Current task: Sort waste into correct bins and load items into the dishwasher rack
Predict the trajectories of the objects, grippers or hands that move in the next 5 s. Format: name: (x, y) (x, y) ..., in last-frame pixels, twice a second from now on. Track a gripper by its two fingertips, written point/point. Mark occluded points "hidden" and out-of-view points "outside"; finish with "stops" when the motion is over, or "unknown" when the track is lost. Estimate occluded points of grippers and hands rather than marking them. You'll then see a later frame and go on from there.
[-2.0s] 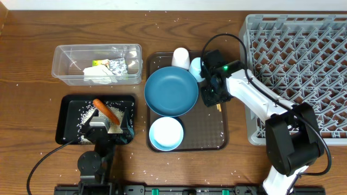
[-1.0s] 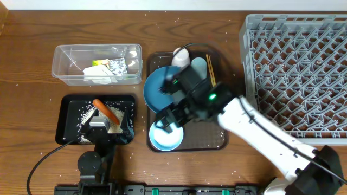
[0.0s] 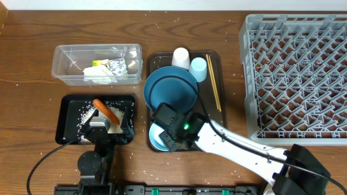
small light blue bowl: (166, 134) (166, 134) (168, 134) (178, 133) (189, 131) (191, 130) (191, 131) (197, 124) (204, 115) (239, 87) (286, 50)
robot's right gripper: (168, 140)/(181, 130) (174, 129)/(188, 125) (180, 131)/(193, 128) (194, 130)/(195, 129) (207, 128)/(214, 127) (166, 127)/(190, 117) (172, 141)/(183, 136) (179, 136)/(179, 136) (179, 126)/(179, 126) (233, 77)/(233, 77) (274, 45)/(274, 45)

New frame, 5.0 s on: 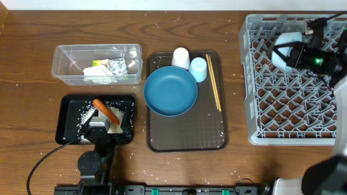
small light blue bowl: (286, 51) (288, 39) (290, 40) (295, 45) (297, 52) (295, 57) hidden (295, 57) stops
robot's right gripper: (274, 46)/(274, 46) (279, 32)/(279, 32) (284, 35)/(284, 35) (293, 41)/(293, 41) (313, 53)/(317, 60) (315, 34)/(332, 49) (192, 70)/(216, 61) (165, 110)/(180, 96) (161, 118)/(170, 106) (159, 122)/(165, 115) (161, 119)/(164, 116)

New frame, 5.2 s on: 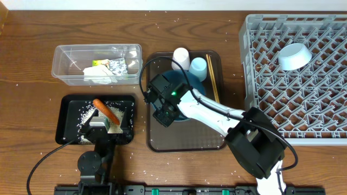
large dark blue plate: (179, 95) (179, 99) (180, 93) (177, 98) (175, 101) (173, 103) (171, 107) (171, 109) (171, 108) (173, 109) (176, 109)
robot's right gripper: (161, 120)/(164, 116) (160, 118)/(160, 118) (159, 104)/(159, 104) (225, 49)/(225, 49) (188, 88)/(197, 81) (161, 119)/(168, 112) (159, 128)/(165, 121) (157, 121)/(166, 112) (154, 135)/(161, 126) (158, 138)/(164, 131) (160, 133)/(163, 129)

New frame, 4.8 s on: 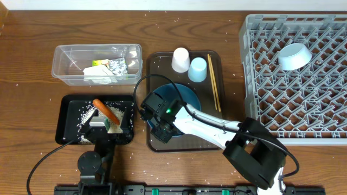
large dark blue plate: (173, 110) (179, 107) (182, 99) (215, 77) (283, 61) (295, 70) (299, 81) (301, 83) (309, 88) (311, 98) (314, 108)
robot's right gripper: (160, 136)/(165, 130) (162, 127)/(162, 127) (156, 121)/(156, 121) (197, 77)/(197, 77) (280, 54)/(280, 54) (285, 62)/(285, 62) (301, 69)/(301, 69) (305, 70)/(305, 70) (320, 75)/(322, 78) (321, 82)/(334, 101) (335, 82)/outside

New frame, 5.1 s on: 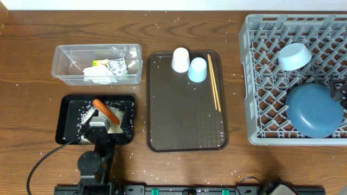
light blue cup: (198, 69) (198, 69) (198, 69) (198, 69) (198, 69) (198, 69) (217, 54) (261, 38) (331, 57) (338, 68) (336, 73)
robot's right gripper: (335, 82)/outside (285, 74)/(310, 87) (212, 63)/(235, 61) (191, 72)/(214, 68) (186, 72)/(208, 66) (190, 68)/(204, 63) (193, 67)/(206, 63) (266, 27)/(283, 29) outside (337, 57)/outside (337, 55)/outside

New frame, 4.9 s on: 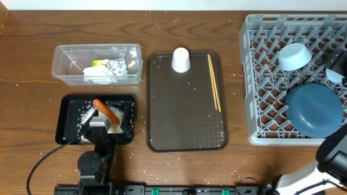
light blue cup: (337, 71) (336, 80) (336, 81) (336, 81) (336, 81) (336, 81) (336, 81) hidden hidden hidden hidden
pale pink cup: (181, 60) (181, 60) (181, 60) (181, 60) (181, 60) (180, 60) (202, 54) (251, 42) (289, 33) (281, 33) (273, 33)
robot's right gripper: (334, 58)/outside (345, 51)/outside (303, 34)/(325, 41) (196, 36)/(220, 28) (174, 51)/(196, 45) (167, 62)/(188, 55) (171, 57)/(185, 54) (209, 28)/(223, 28) (313, 23)/(330, 29) (324, 38)/(340, 46) (290, 29)/(309, 34)

